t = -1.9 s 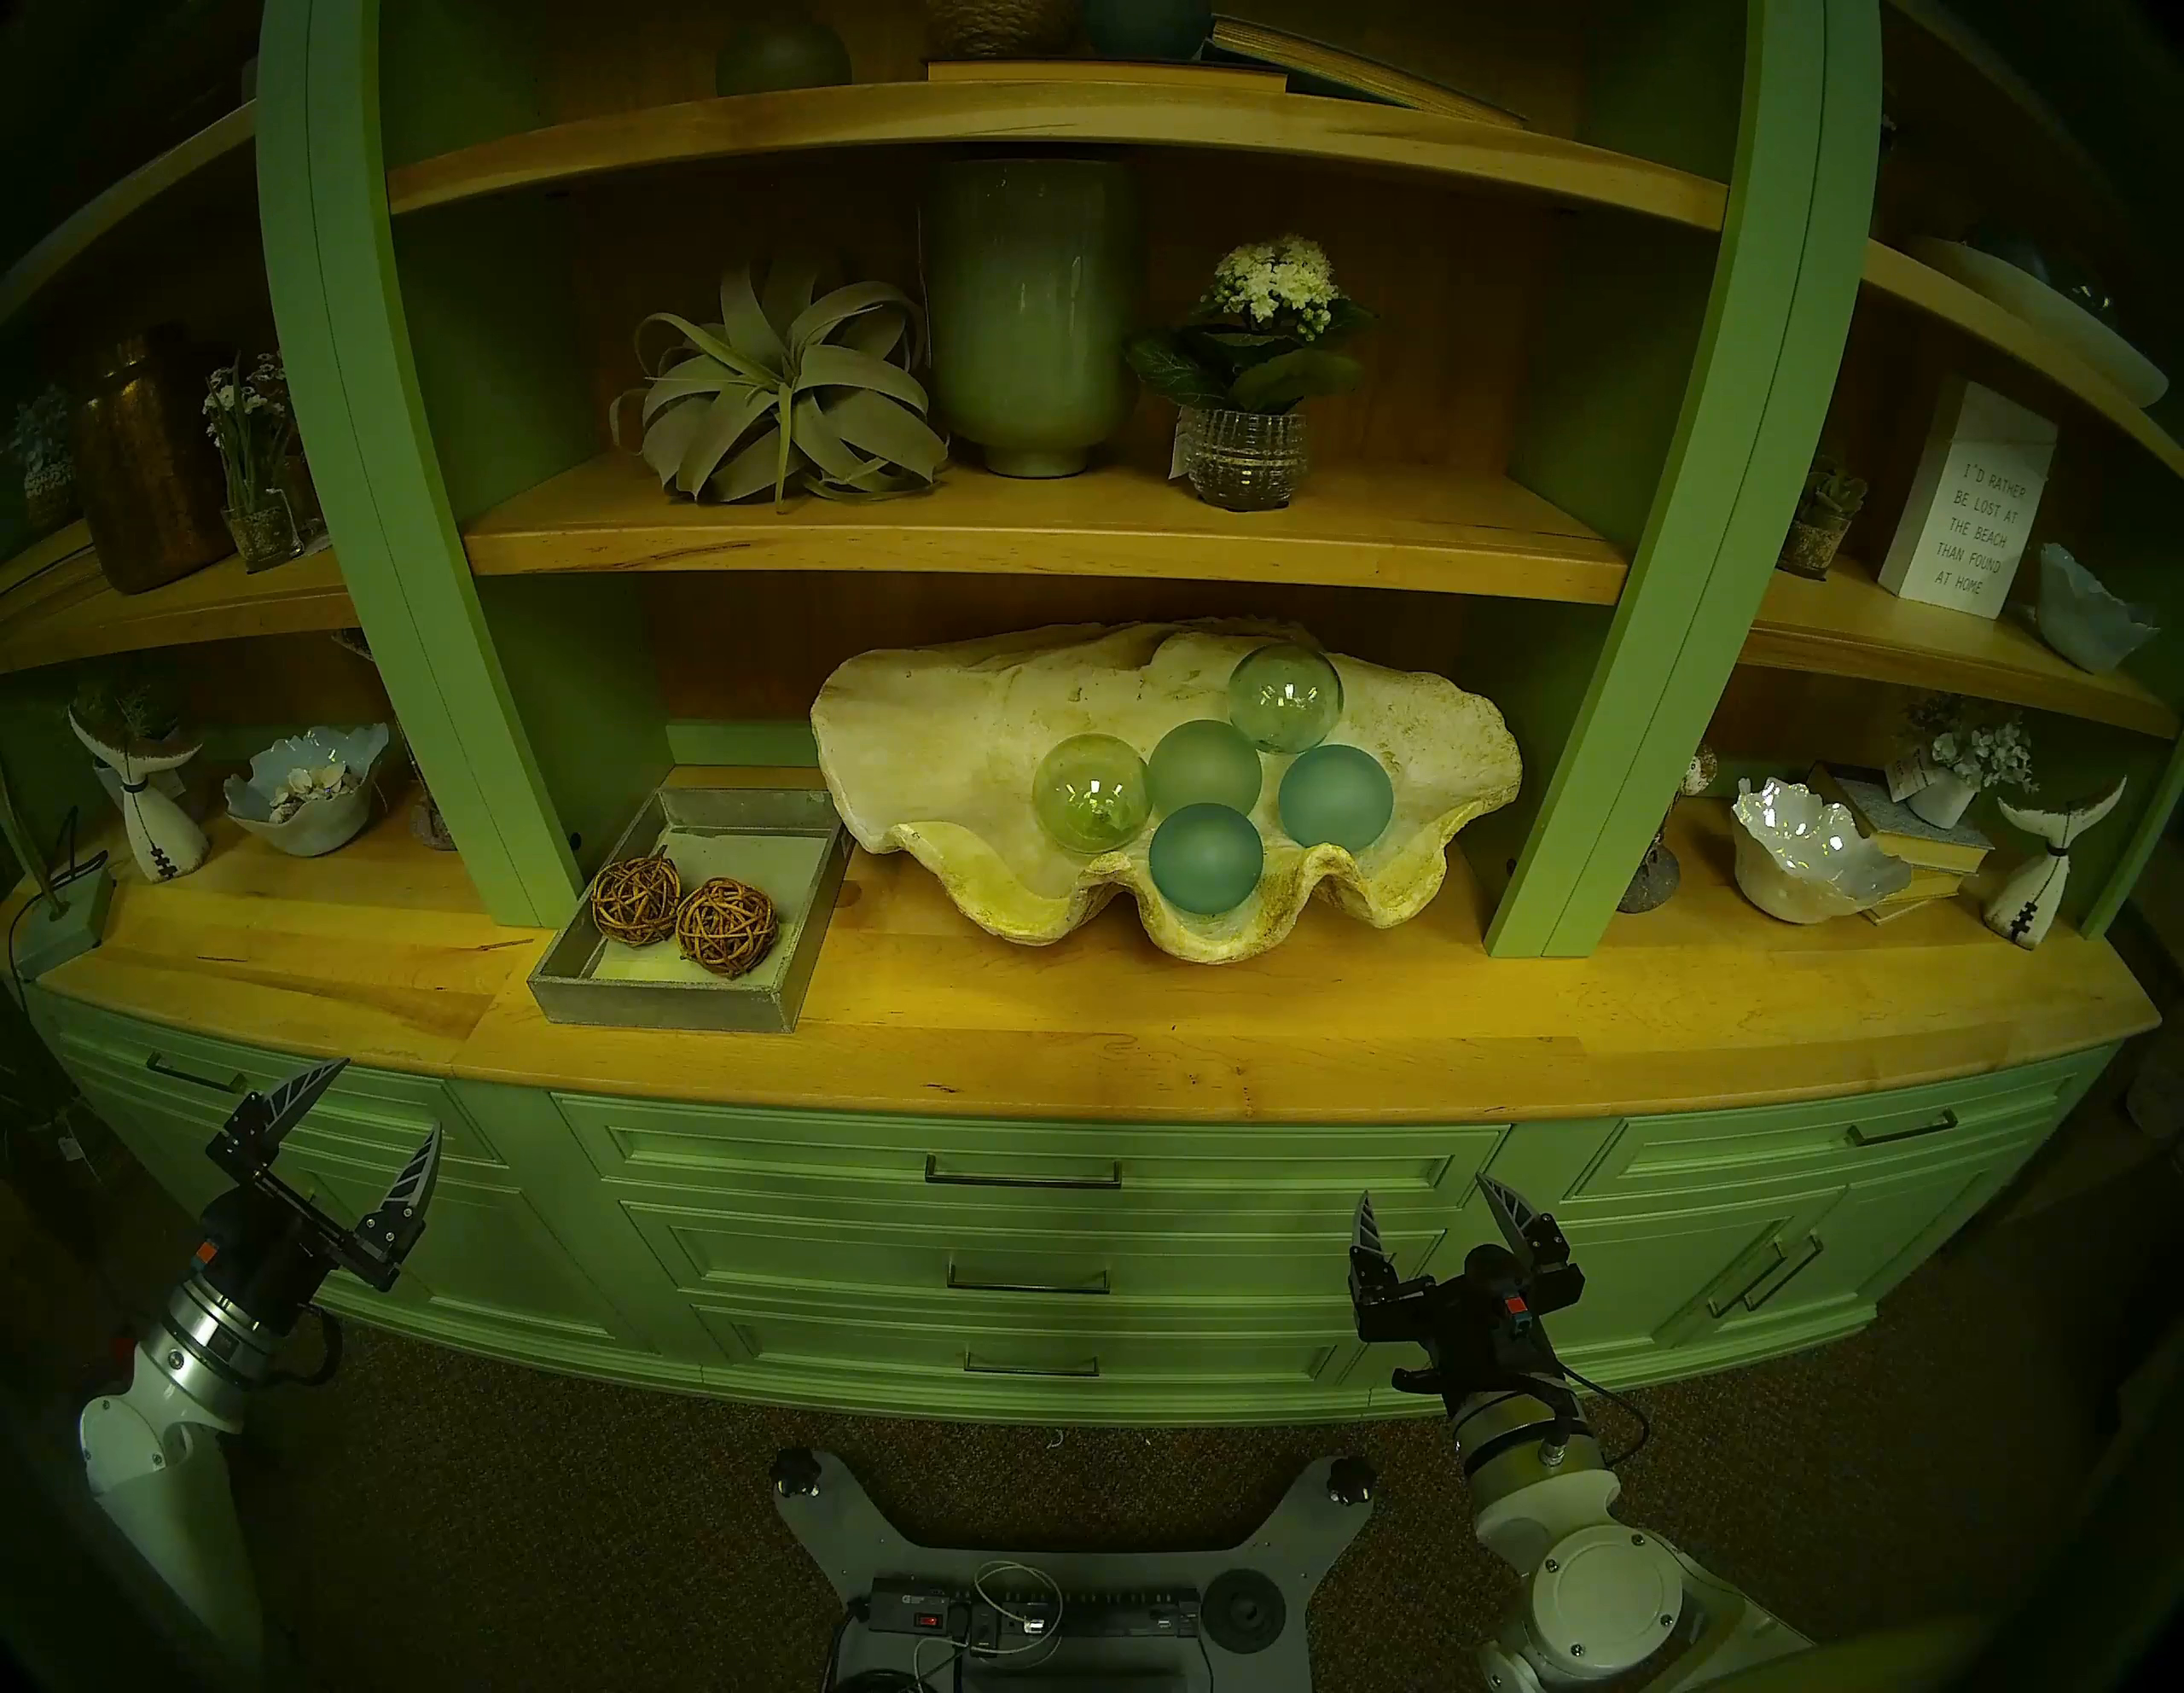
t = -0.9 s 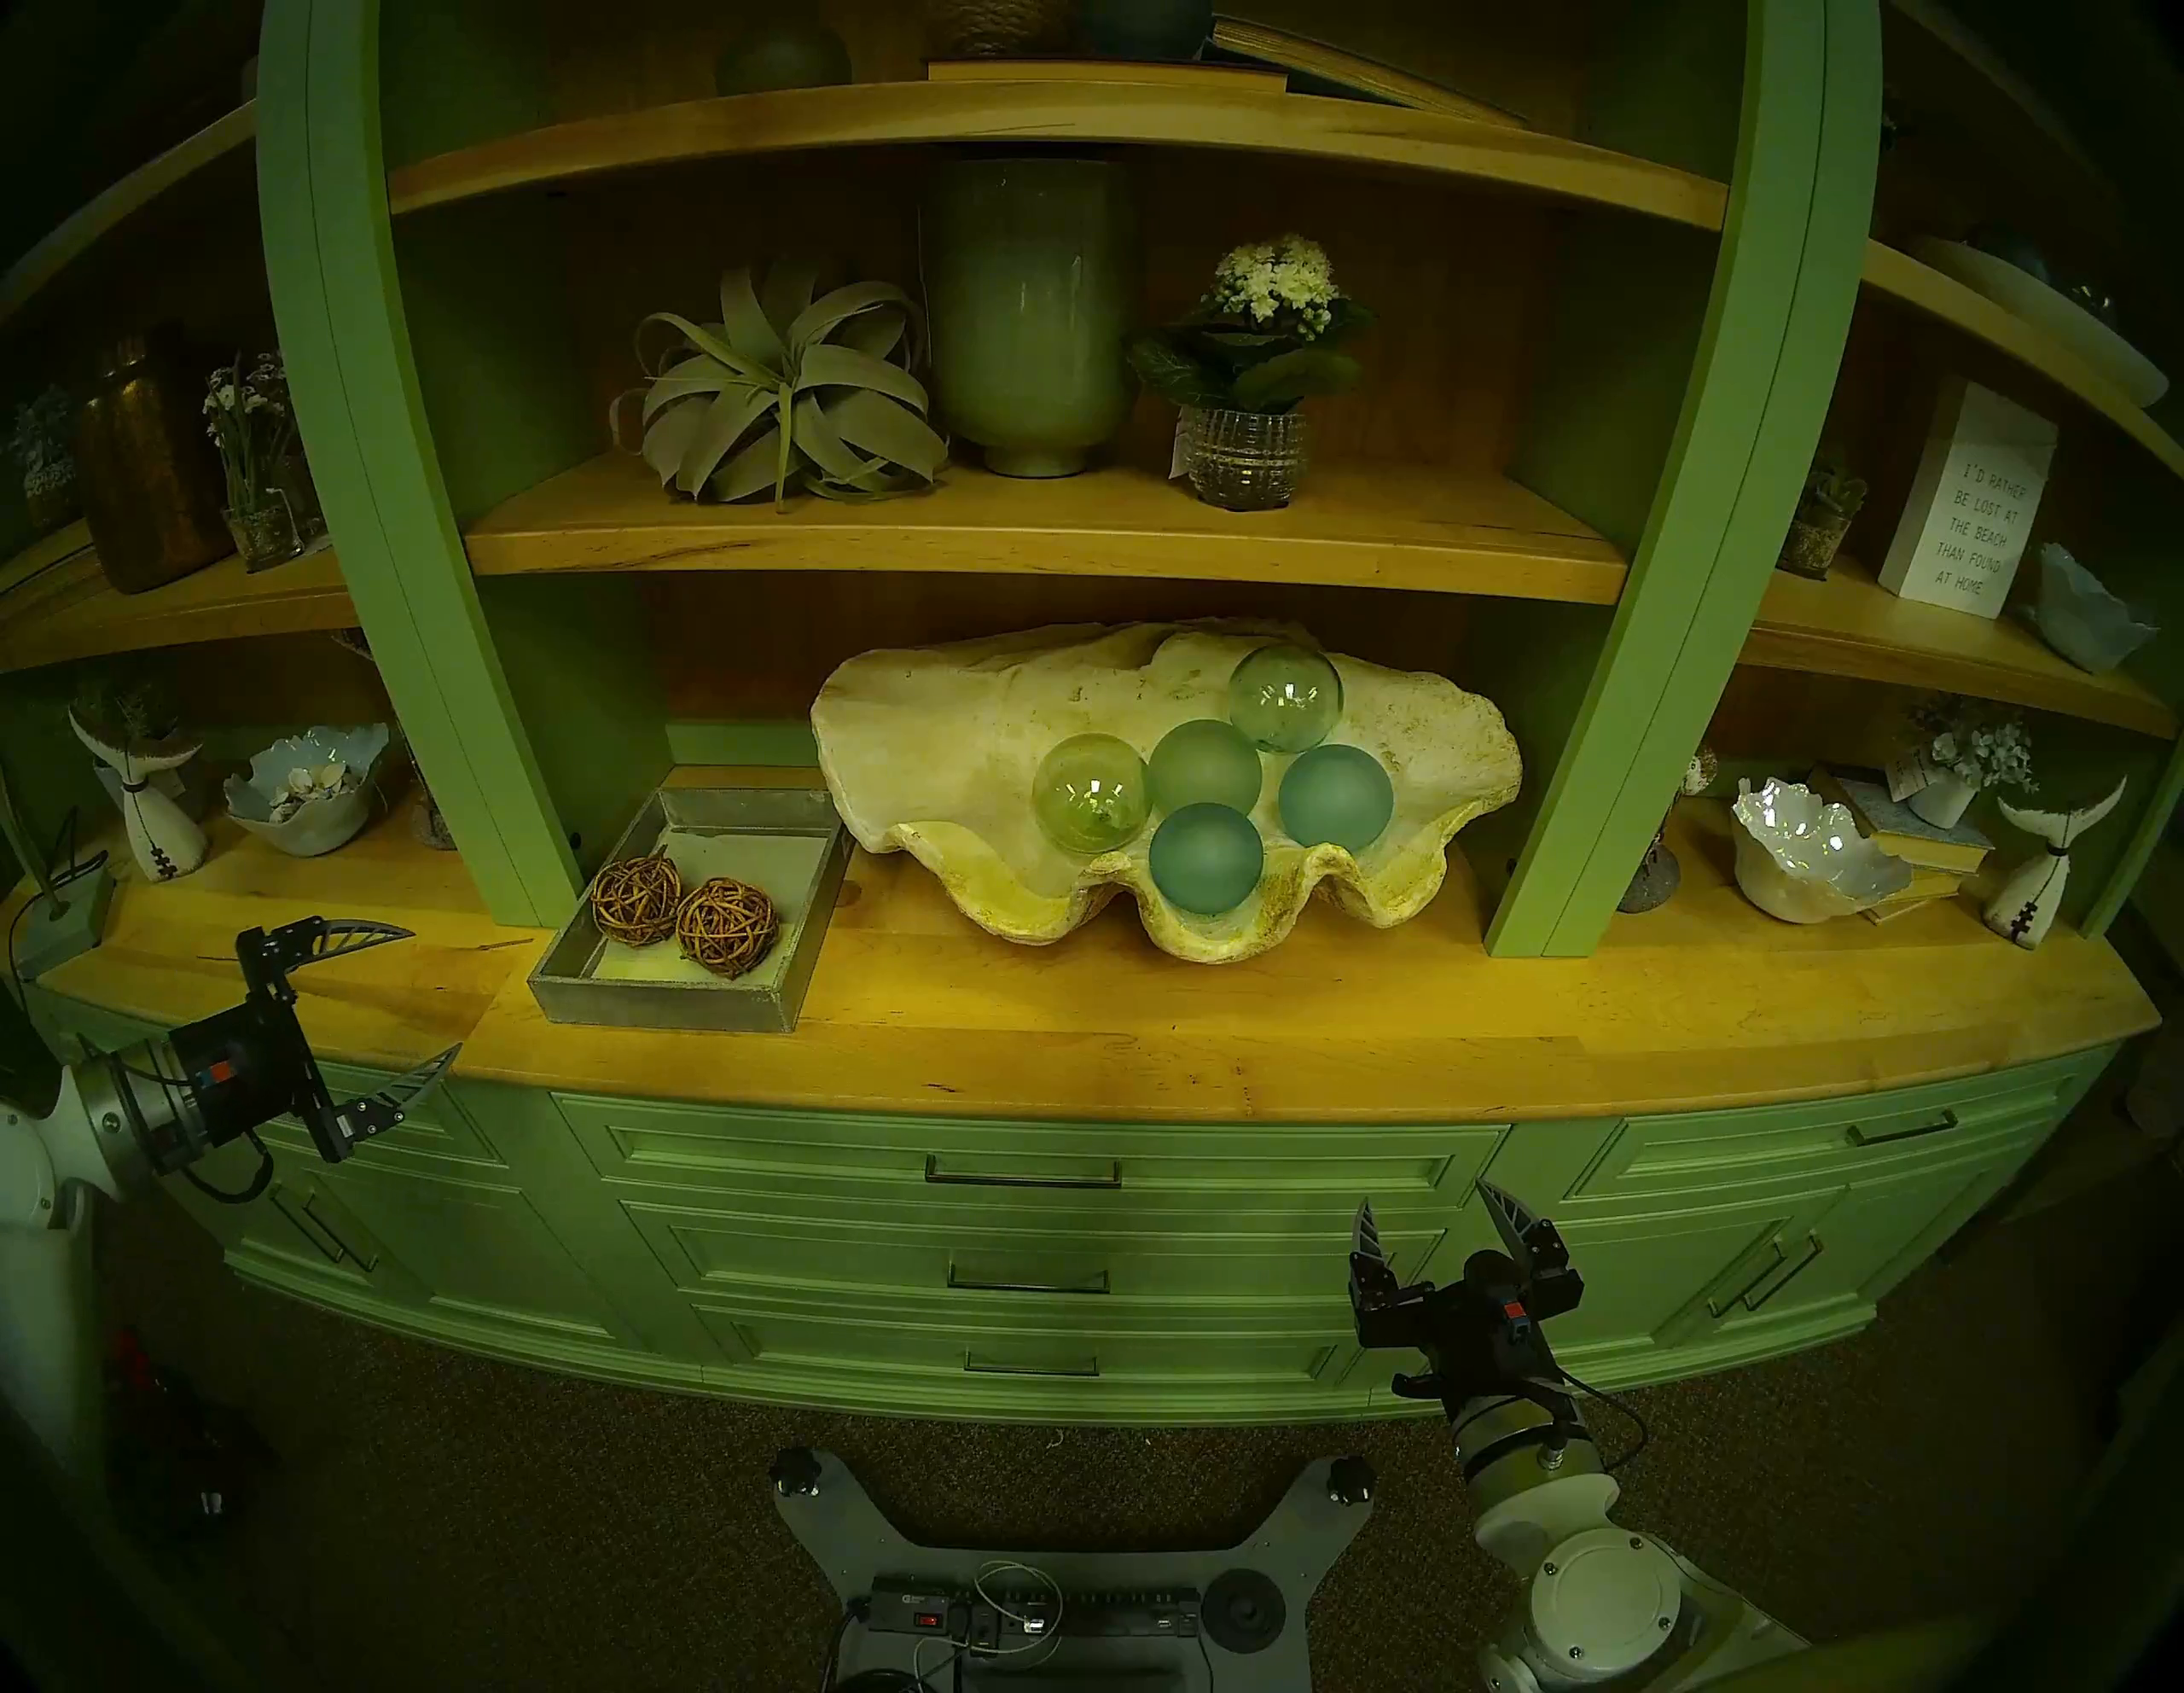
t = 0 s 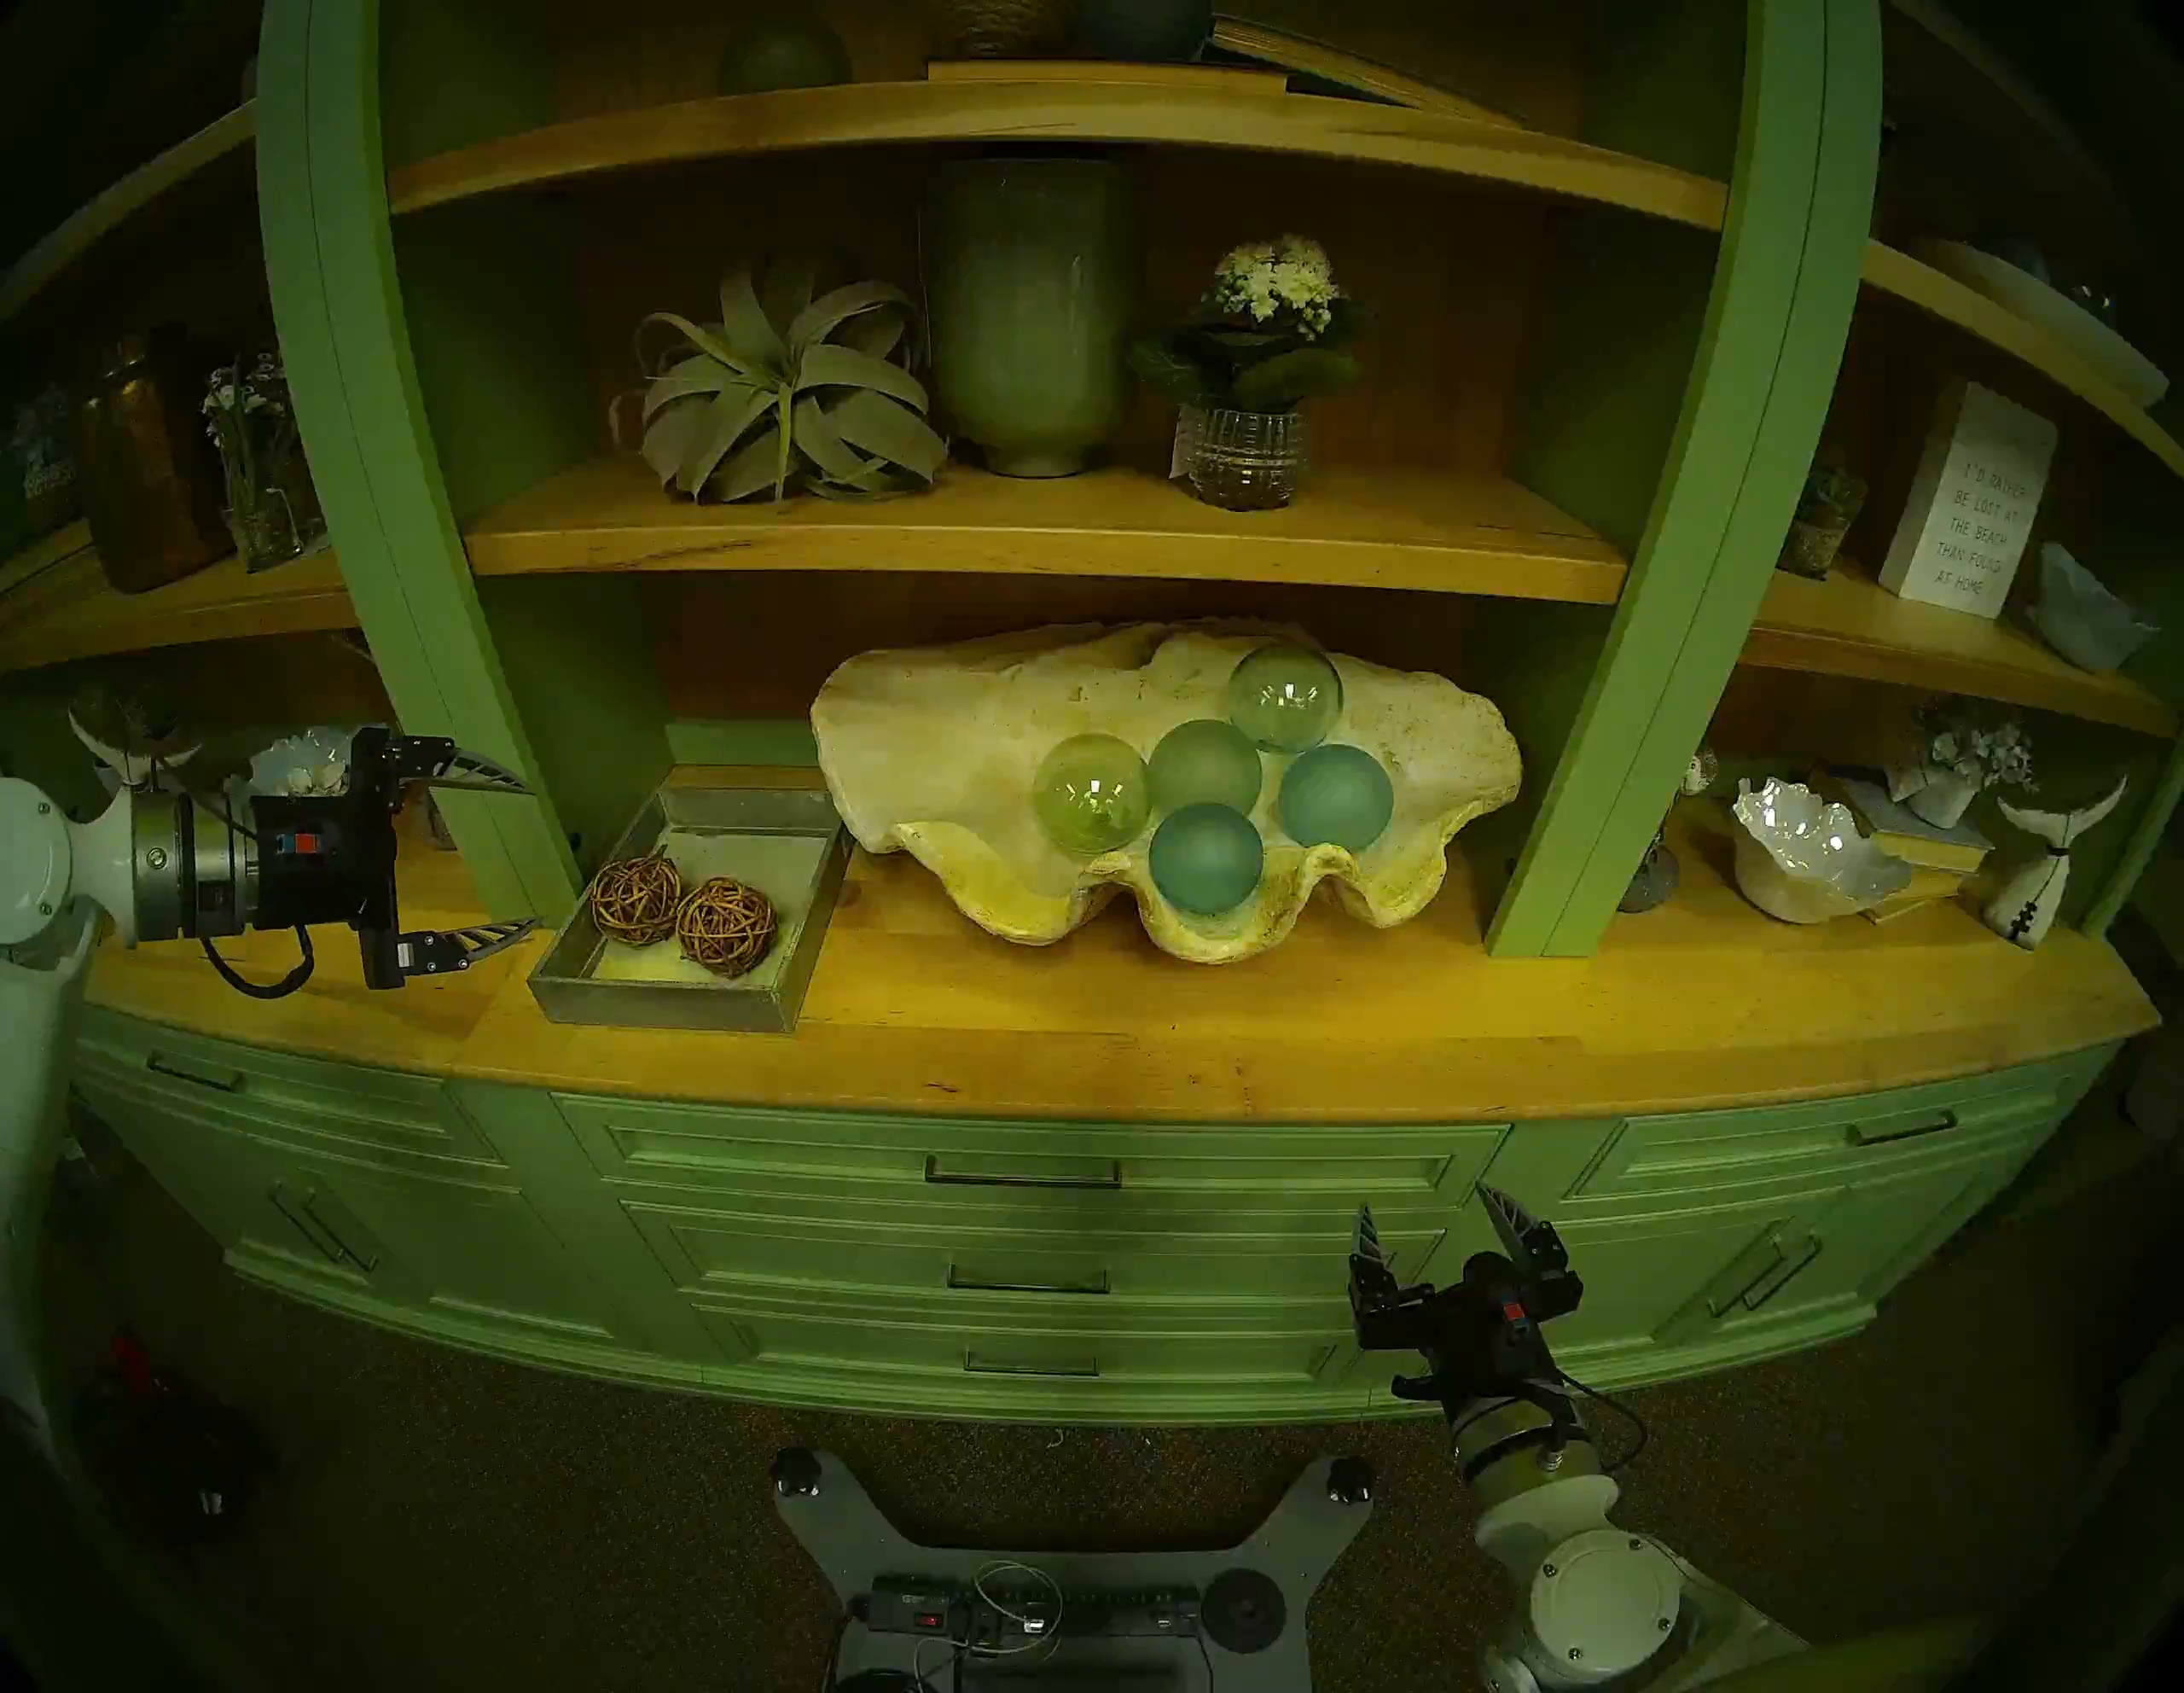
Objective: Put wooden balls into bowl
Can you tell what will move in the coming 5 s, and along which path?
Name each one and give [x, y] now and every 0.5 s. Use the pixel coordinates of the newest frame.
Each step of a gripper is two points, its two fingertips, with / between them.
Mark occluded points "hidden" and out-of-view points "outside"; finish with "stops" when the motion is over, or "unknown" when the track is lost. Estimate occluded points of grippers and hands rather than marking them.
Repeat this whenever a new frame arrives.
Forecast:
robot's left gripper: [468, 791]/[480, 916] [507, 776]/[502, 899] [534, 788]/[529, 904] [579, 799]/[580, 909] [606, 803]/[614, 906] [638, 816]/[651, 911] [666, 809]/[682, 898] [704, 817]/[711, 904] [675, 856]/[665, 942] [675, 834]/[668, 919] [706, 854]/[698, 938]

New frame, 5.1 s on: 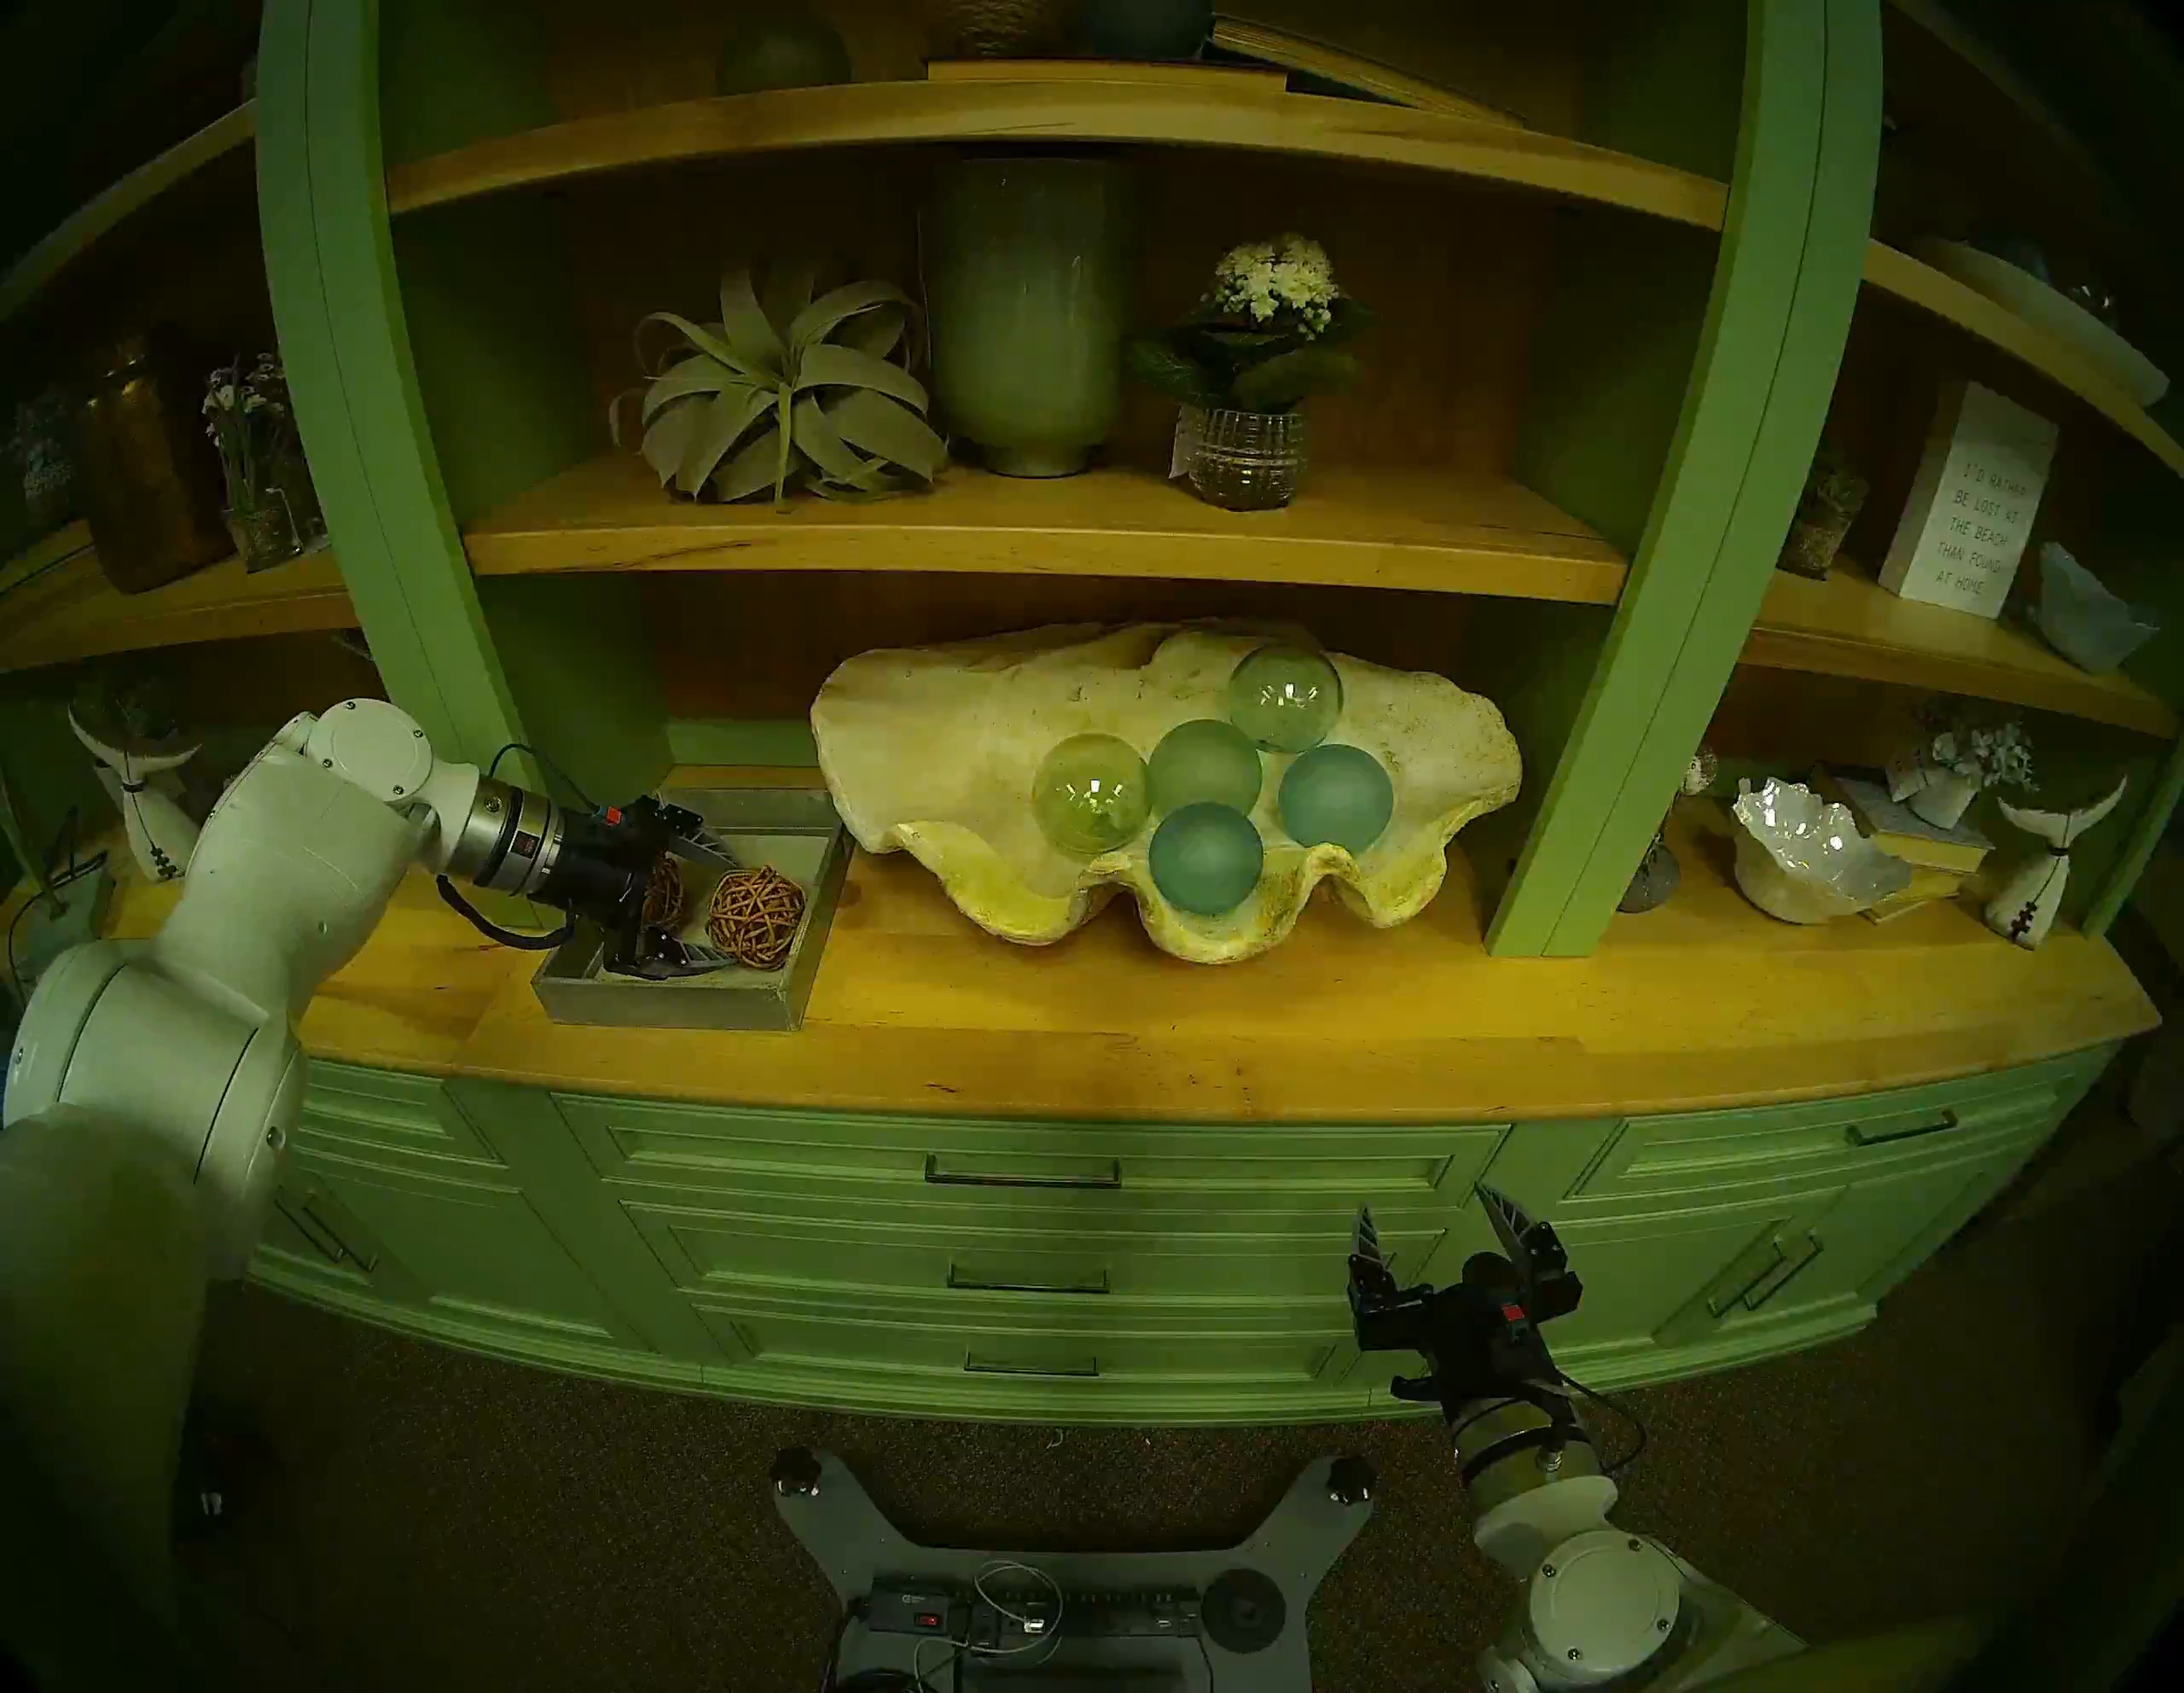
brown wicker ball: [758, 915] [774, 904] [785, 899] [778, 905] [758, 912] [741, 900] [744, 865] [776, 819] [807, 773] [842, 756] [878, 754]
robot's left gripper: [707, 856]/[699, 939] [721, 850]/[717, 935] [739, 866]/[736, 913] [725, 874]/[719, 922] [693, 869]/[687, 906] [667, 886]/[666, 925] [672, 852]/[676, 892] [678, 784]/[687, 825] [718, 754]/[730, 793] [781, 736]/[790, 774] [820, 743]/[826, 780]

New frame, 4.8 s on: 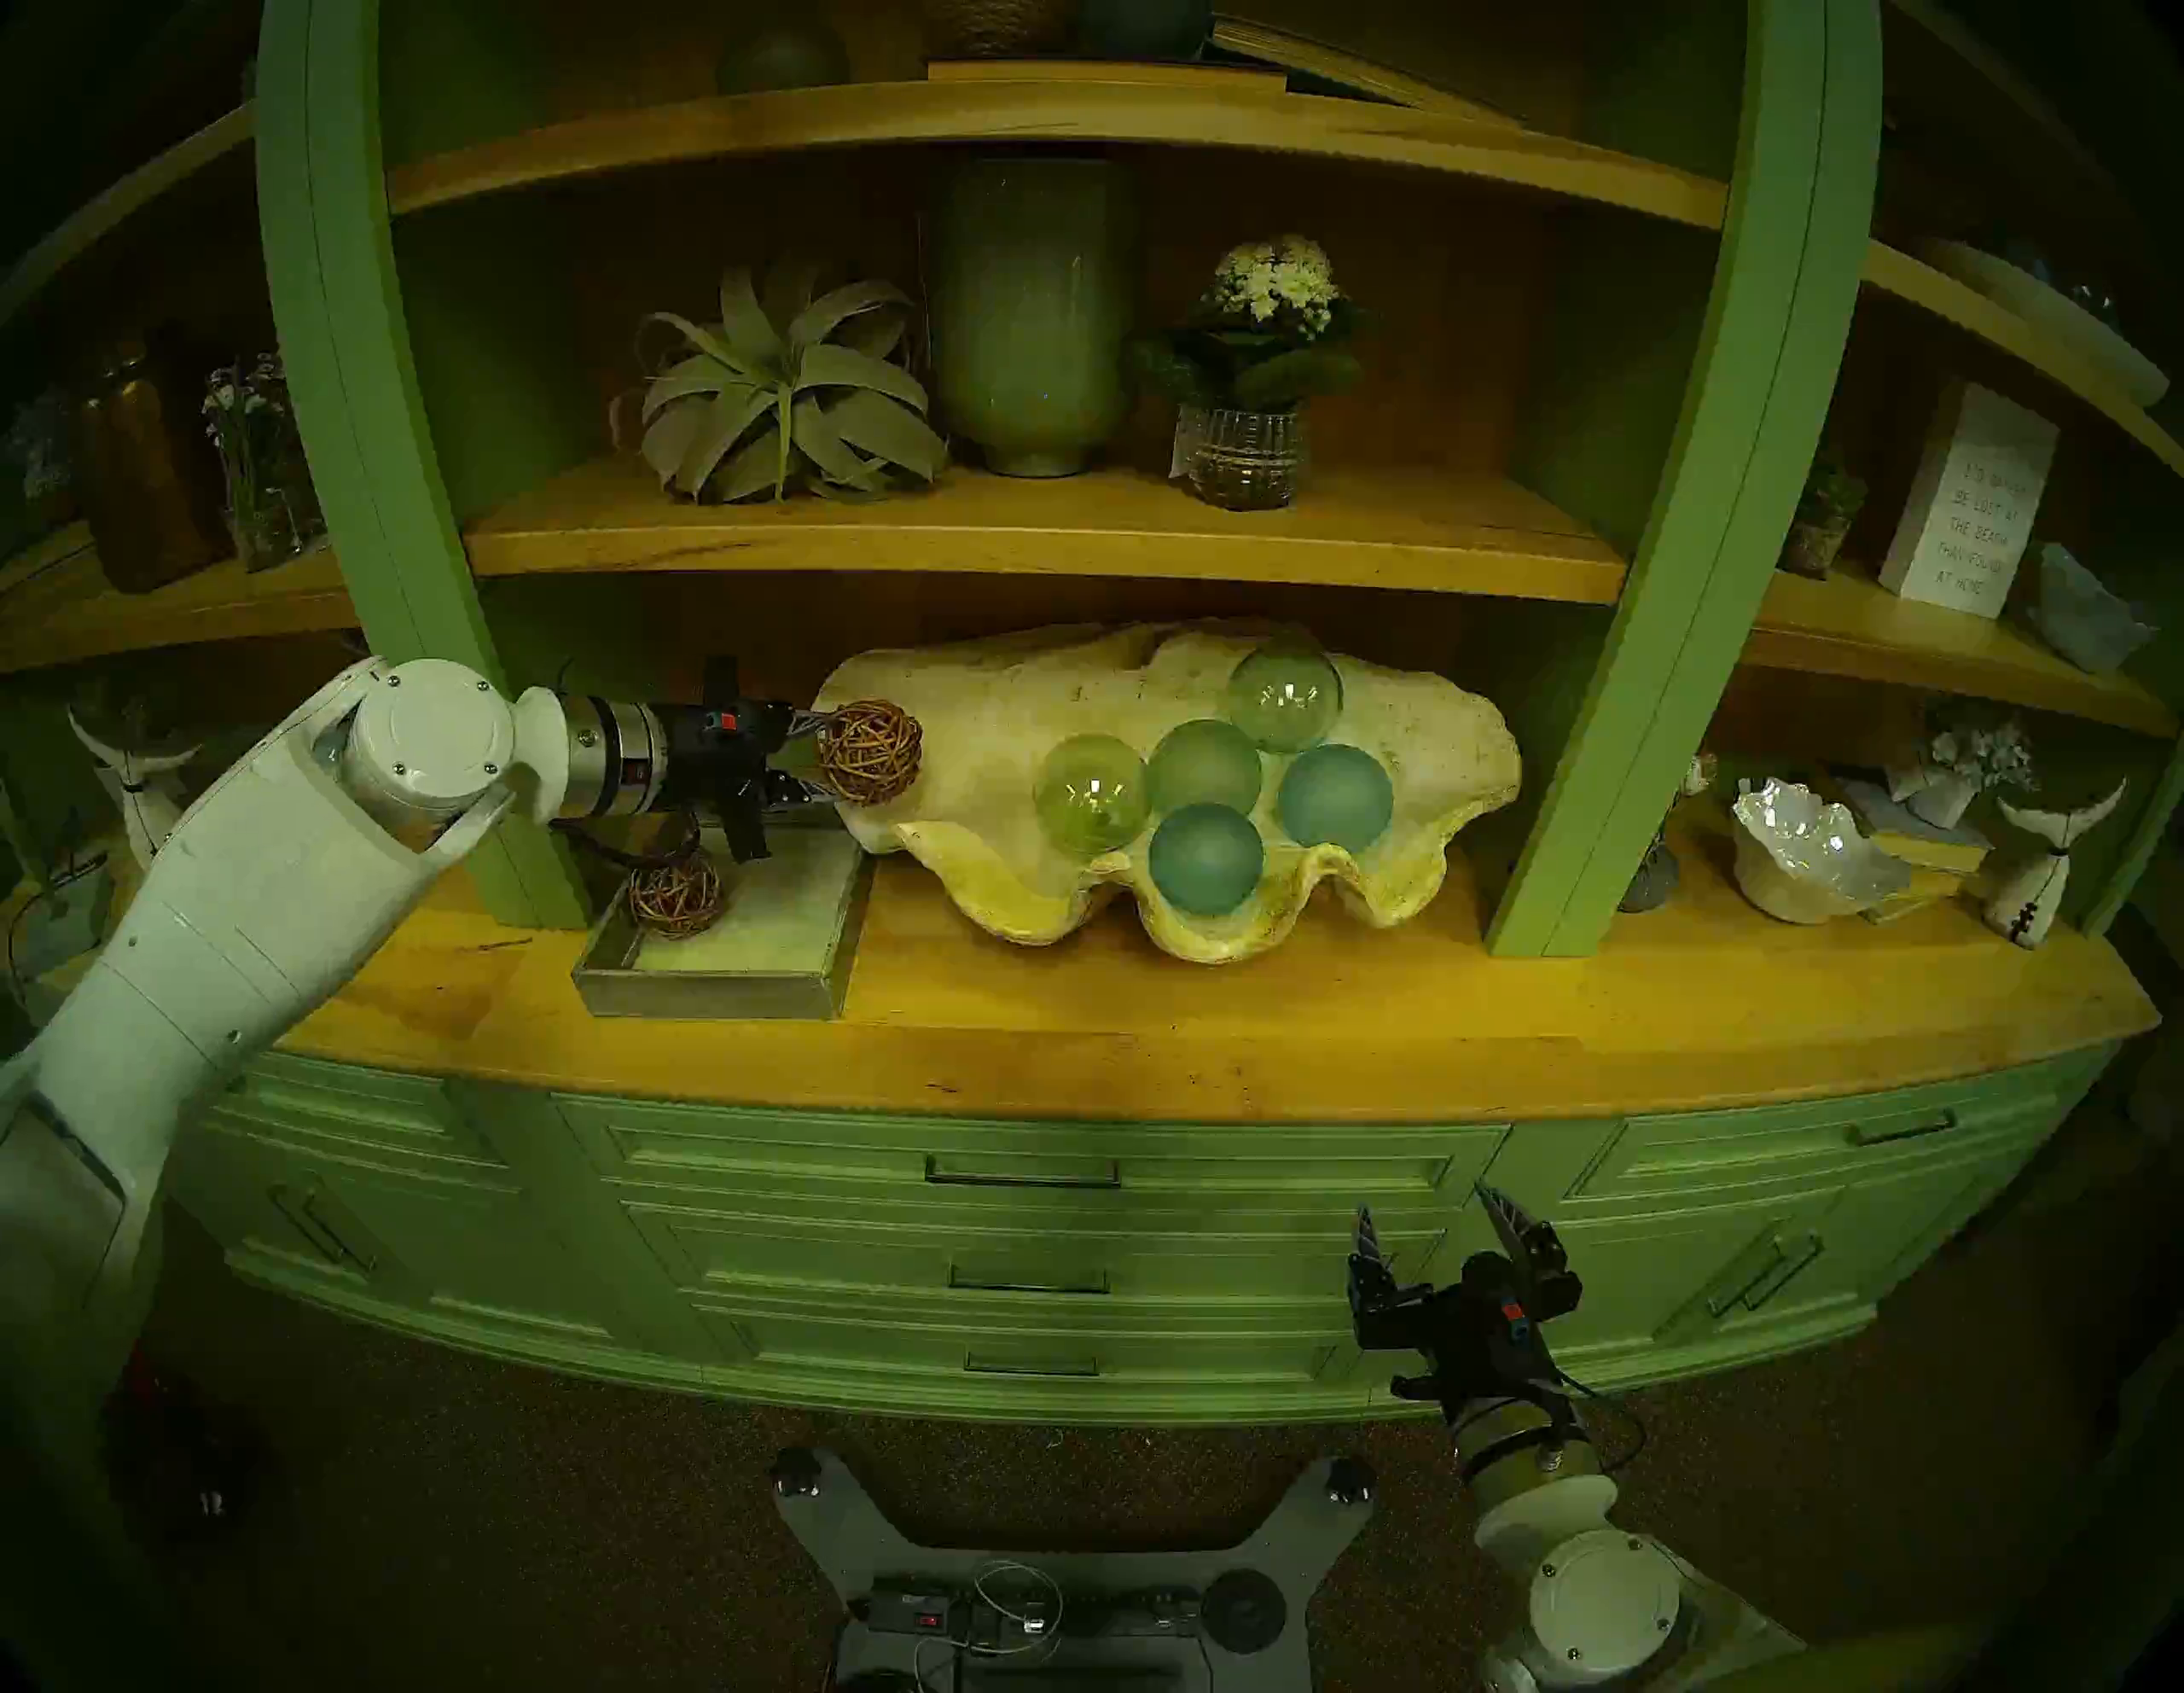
brown wicker ball: [867, 751] [901, 761] [913, 766] [925, 771] [1004, 747] stops
robot's left gripper: [804, 738]/[810, 775] [841, 743]/[845, 779] [859, 732]/[863, 781] [858, 712]/[860, 805] [840, 700]/[837, 798] [785, 708]/[780, 812] [676, 763]/[674, 867] [619, 798]/[622, 899] [647, 816]/[646, 914] stops

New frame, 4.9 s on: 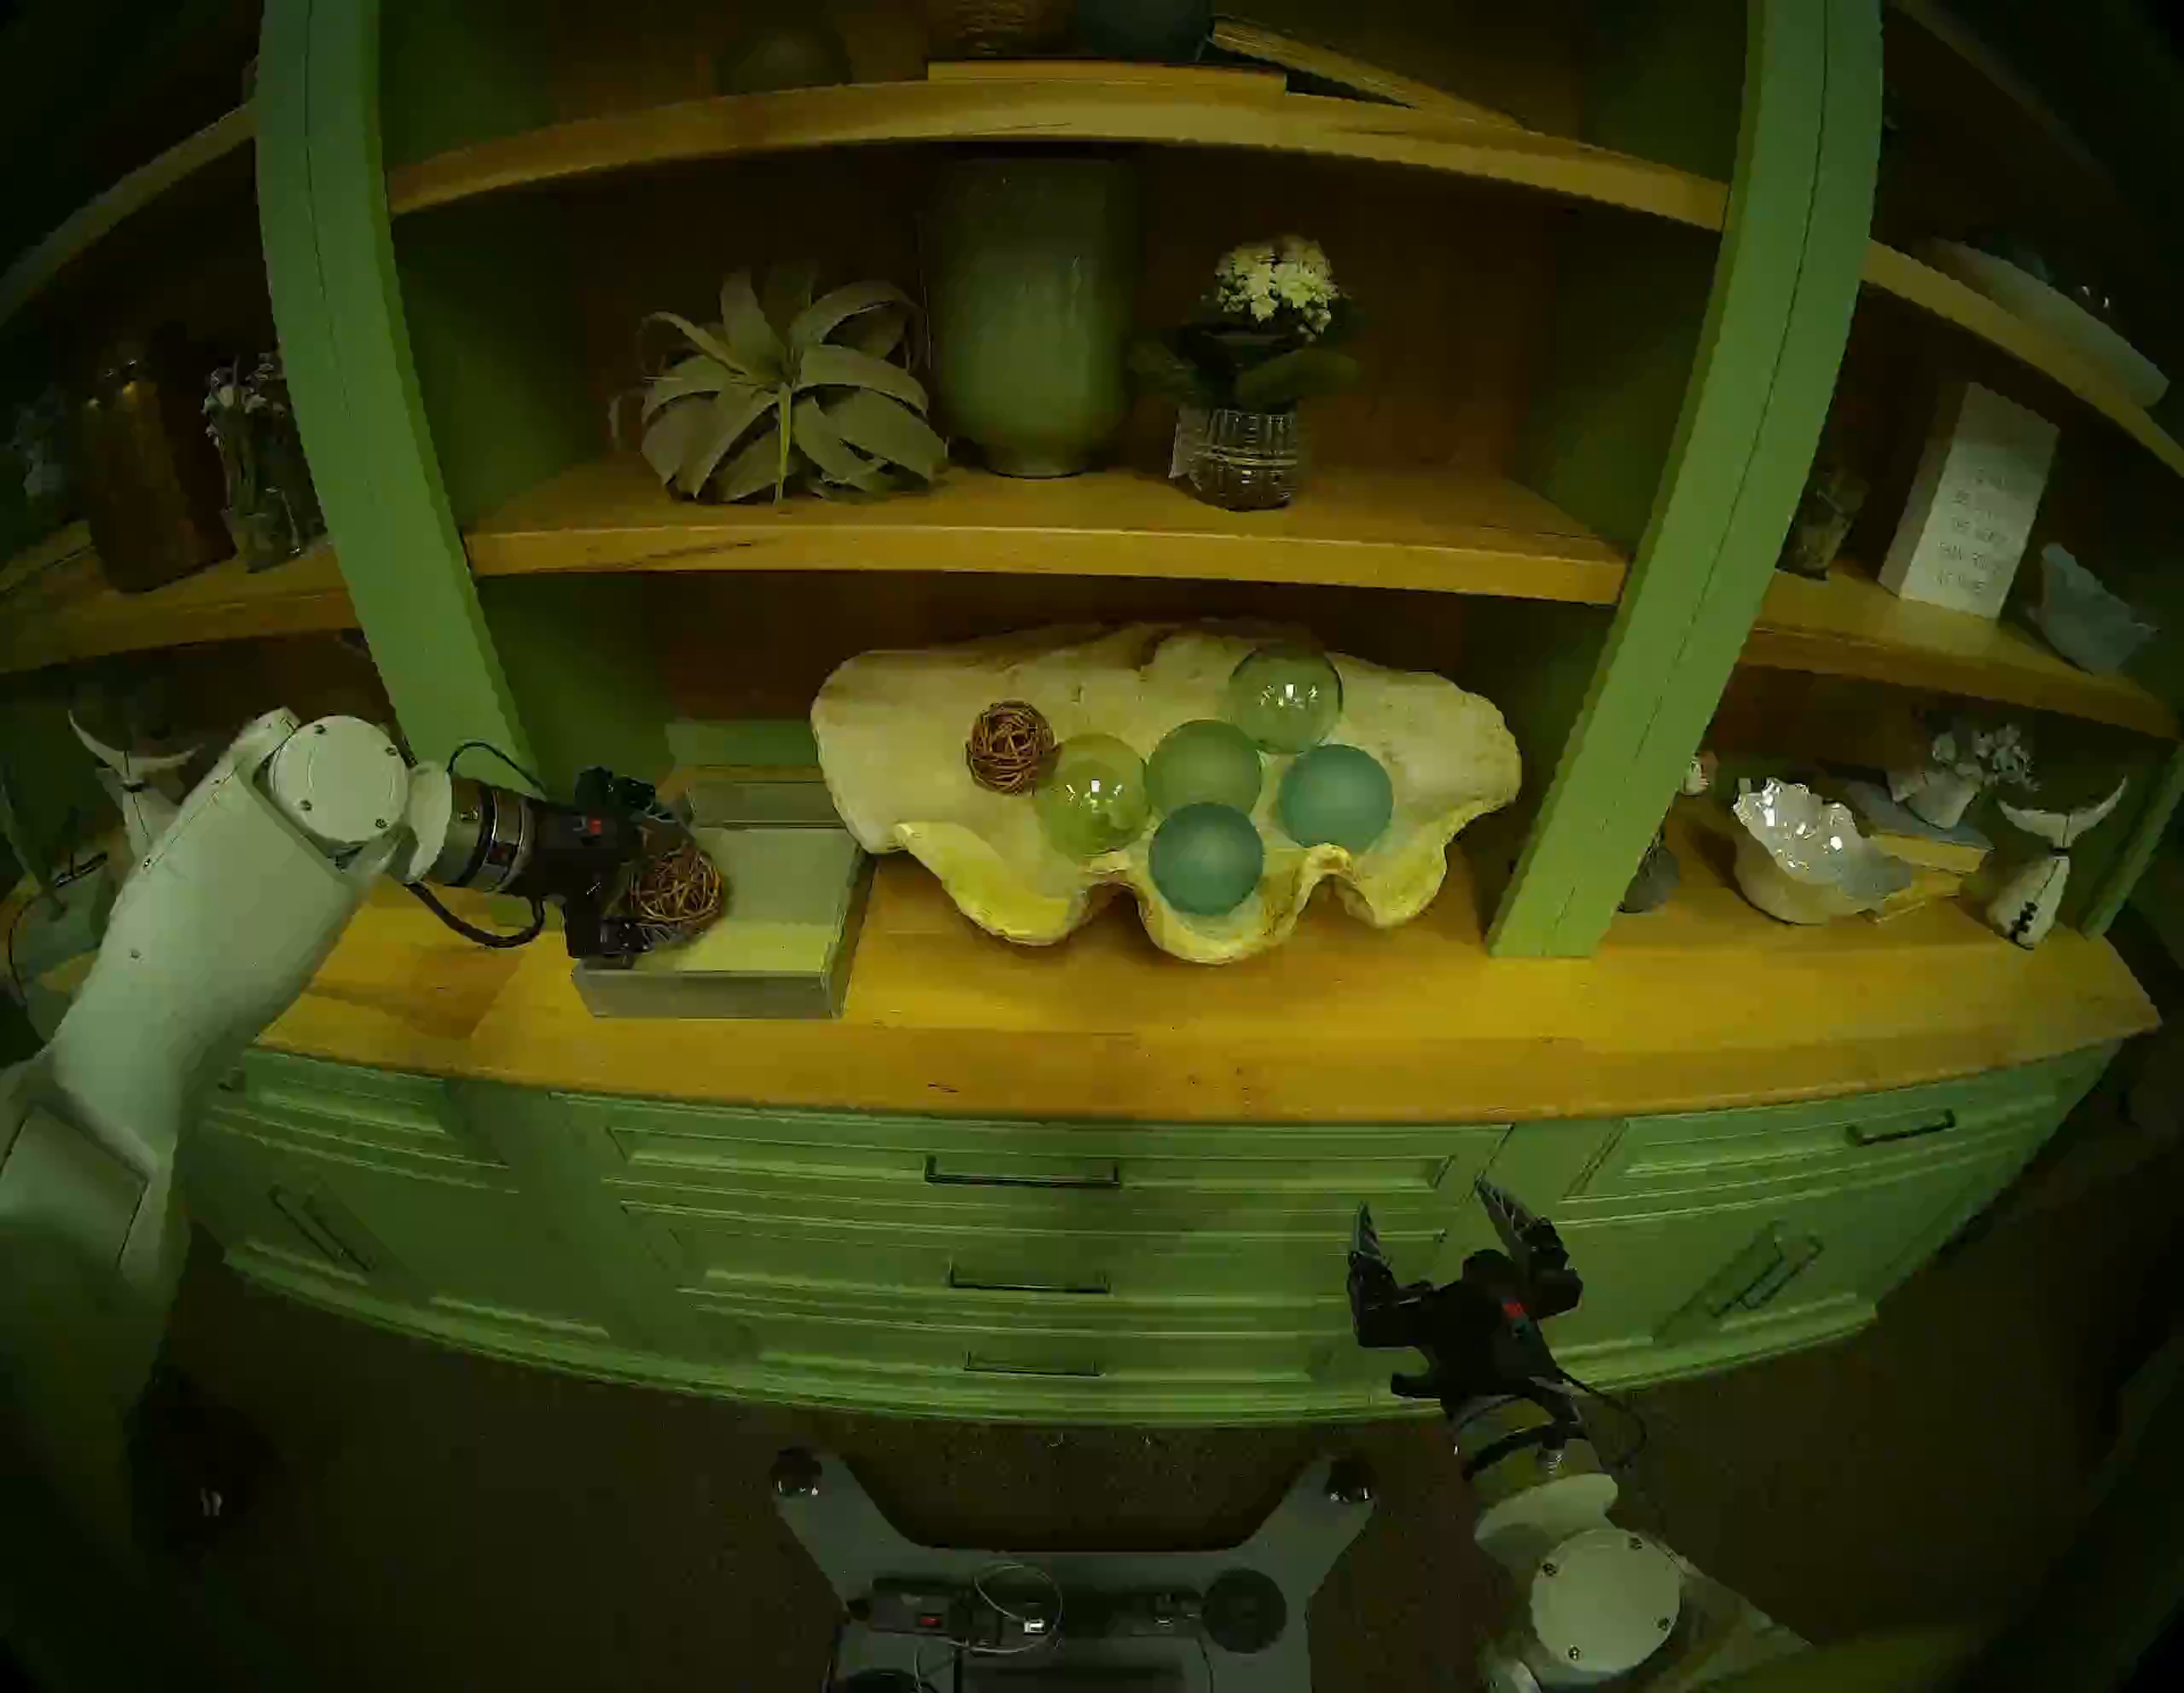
brown wicker ball: [676, 891] [676, 891] [678, 889] [696, 878] [719, 851] [741, 799] [778, 765] [829, 768] [850, 751] [877, 754] [897, 767]
robot's left gripper: [657, 826]/[654, 917] [670, 835]/[667, 924] [680, 841]/[675, 928] [693, 852]/[688, 903] [720, 828]/[712, 878] [741, 761]/[732, 817] [766, 726]/[767, 782] [825, 732]/[832, 786] [854, 721]/[863, 772] [904, 716]/[908, 752] [912, 709]/[916, 743]

